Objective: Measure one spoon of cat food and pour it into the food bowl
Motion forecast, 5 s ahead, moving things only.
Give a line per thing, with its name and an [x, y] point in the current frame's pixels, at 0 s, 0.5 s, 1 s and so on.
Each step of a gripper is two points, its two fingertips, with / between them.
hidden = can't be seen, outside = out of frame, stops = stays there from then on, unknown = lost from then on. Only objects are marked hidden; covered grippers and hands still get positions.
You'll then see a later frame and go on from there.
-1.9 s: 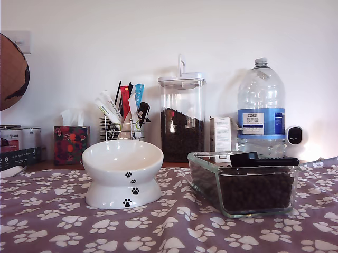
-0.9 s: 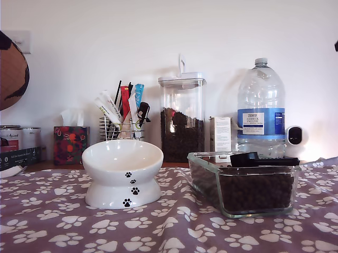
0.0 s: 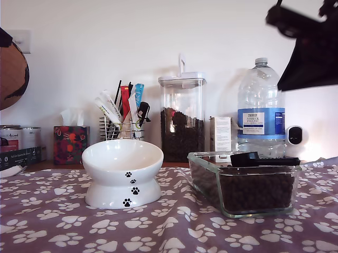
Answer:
black measuring spoon: [259, 161] [259, 161] [260, 161] [260, 161] [262, 161] [262, 161] [264, 161] [270, 161] stops
right gripper: [281, 90]/[278, 86] [261, 128]/[245, 126] [256, 151]/[246, 150] [254, 159]/[249, 158] [257, 159]/[254, 157] [242, 137]/[239, 134] [260, 154]/[242, 153] [262, 163]/[249, 161] [262, 166]/[255, 162] [253, 164]/[250, 160] [257, 128]/[247, 126]

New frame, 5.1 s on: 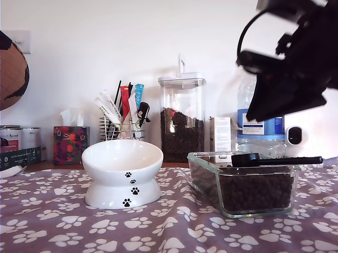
black measuring spoon: [271, 161] [271, 161] [271, 161] [271, 161] [271, 161] [269, 161] [262, 161] [261, 144] [242, 104] [253, 132] [250, 143]
left gripper: [9, 47]/[12, 43] [9, 47]/[12, 43] [9, 47]/[12, 43] [9, 47]/[12, 43] [9, 47]/[12, 43] [9, 47]/[12, 43] [9, 47]/[12, 43] [9, 47]/[12, 43] [9, 47]/[12, 43] [13, 44]/[15, 38] [18, 37]/[21, 31]
right gripper: [258, 121]/[247, 119] [274, 82]/[264, 79] [294, 134]/[289, 132] [296, 144]/[292, 140] [293, 164]/[287, 159] [285, 167]/[281, 161] [289, 167]/[286, 160] [286, 145]/[283, 139] [275, 97]/[271, 92] [285, 109]/[279, 104] [274, 119]/[267, 114]

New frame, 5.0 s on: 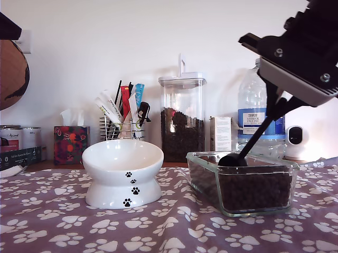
black measuring spoon: [250, 143] [248, 148] [246, 147] [243, 146] [242, 147] [241, 147] [240, 147] [240, 145] [239, 145] [239, 145] [244, 147]
right gripper: [274, 119]/[267, 114] [265, 131]/[257, 127] [261, 129]/[255, 125] [257, 130]/[251, 124] [252, 134]/[245, 128] [251, 133]/[245, 127] [250, 129]/[245, 123] [249, 125]/[245, 121] [248, 125]/[243, 122] [248, 125]/[243, 123] [257, 129]/[250, 126]

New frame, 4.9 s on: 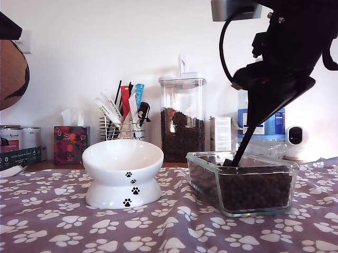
black measuring spoon: [243, 147] [250, 151] [250, 150] [249, 149] [249, 148] [246, 141] [236, 128] [217, 109] [189, 89] [170, 95] [162, 114]
spoonful of brown kibble: [230, 172] [230, 172] [230, 171] [230, 170] [230, 169] [227, 162] [217, 149] [197, 129] [168, 108] [150, 115] [142, 134]
left gripper: [19, 37]/[21, 31] [19, 37]/[21, 31] [19, 38]/[21, 31] [19, 38]/[21, 32] [19, 38]/[21, 32] [19, 38]/[21, 32] [19, 38]/[21, 32] [30, 53]/[32, 47] [43, 74]/[46, 69] [49, 81]/[52, 76] [50, 80]/[53, 74]
right gripper: [253, 127]/[248, 124] [273, 135]/[261, 134] [272, 134]/[260, 132] [271, 133]/[259, 131] [270, 132]/[259, 130] [268, 124]/[257, 121] [259, 111]/[249, 108] [241, 92]/[233, 88] [214, 73]/[206, 68] [194, 80]/[186, 76] [180, 101]/[174, 99]

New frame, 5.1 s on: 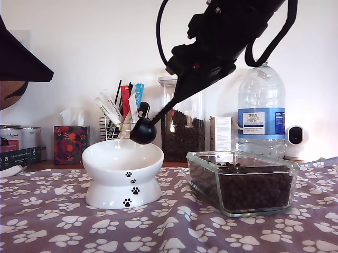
black measuring spoon: [162, 114] [156, 115] [157, 124] [156, 126] [153, 134] [149, 118] [156, 98] [185, 107] [222, 115] [234, 121] [243, 130]
spoonful of brown kibble: [142, 134] [135, 137] [136, 150] [132, 166] [133, 171] stops
left gripper: [50, 80]/[53, 74] [50, 80]/[53, 74] [51, 78]/[54, 73] [53, 76]/[56, 70] [55, 73]/[58, 66] [55, 74]/[58, 68] [54, 74]/[57, 68] [58, 84]/[60, 78] [62, 85]/[64, 80] [62, 81]/[65, 76] [62, 81]/[65, 76]
right gripper: [178, 102]/[174, 99] [176, 103]/[172, 98] [176, 111]/[172, 106] [172, 112]/[166, 106] [170, 118]/[162, 113] [165, 107]/[159, 101] [174, 87]/[168, 82] [204, 91]/[197, 88] [244, 97]/[234, 94] [257, 103]/[247, 100] [266, 114]/[256, 110]

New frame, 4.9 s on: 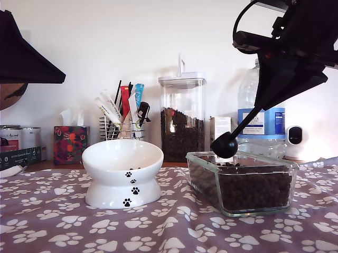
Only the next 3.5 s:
black measuring spoon: [242, 126] [249, 150] [248, 159] [248, 164] stops
left gripper: [62, 81]/[65, 76] [64, 82]/[66, 77] [66, 84]/[69, 79] [69, 90]/[72, 84] [70, 95]/[73, 89] [66, 87]/[68, 81] [54, 66]/[56, 60] [42, 46]/[45, 40]
right gripper: [265, 110]/[255, 106] [273, 138]/[263, 135] [275, 154]/[265, 152] [278, 158]/[265, 157] [274, 136]/[262, 136] [266, 107]/[258, 106] outside outside

